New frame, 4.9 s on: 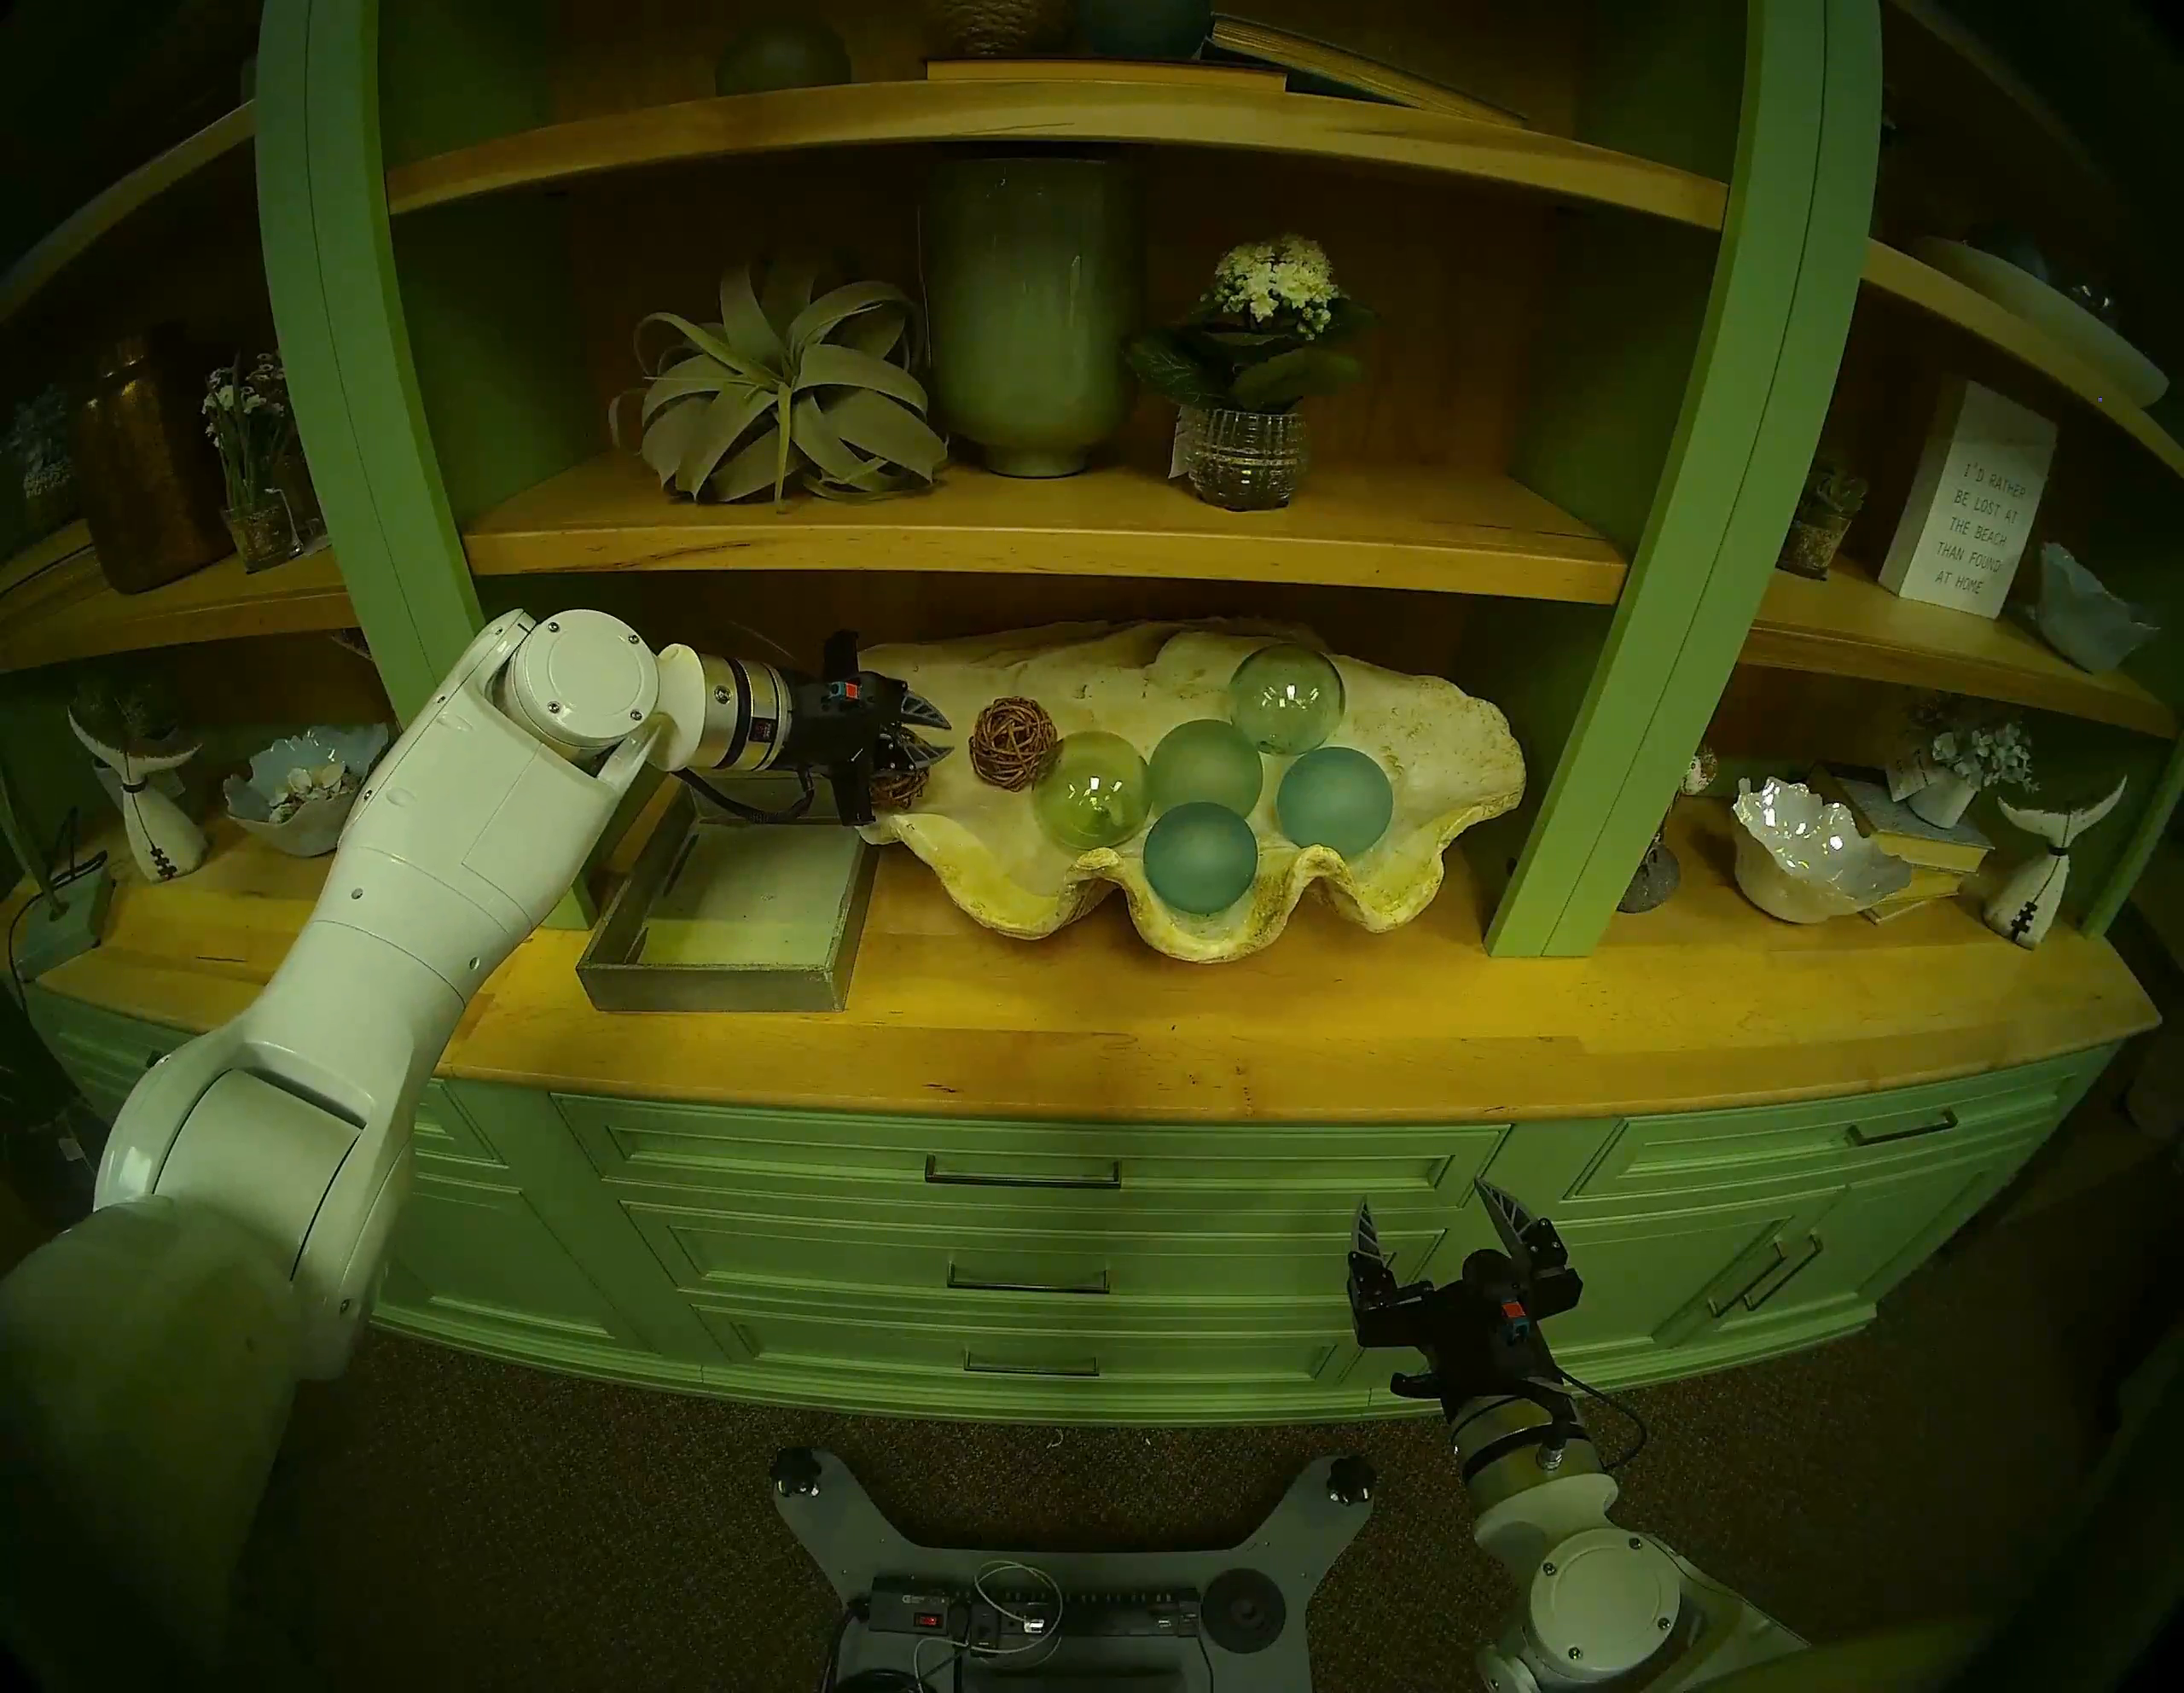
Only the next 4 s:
brown wicker ball: [884, 768] [949, 761] stops
robot's left gripper: [913, 720]/[915, 735] [889, 663]/[899, 761] [865, 657]/[875, 761] [753, 658]/[773, 767] [707, 751]/[723, 862] [622, 786]/[648, 898] [523, 788]/[578, 895] [420, 797]/[505, 903] [403, 826]/[498, 928]

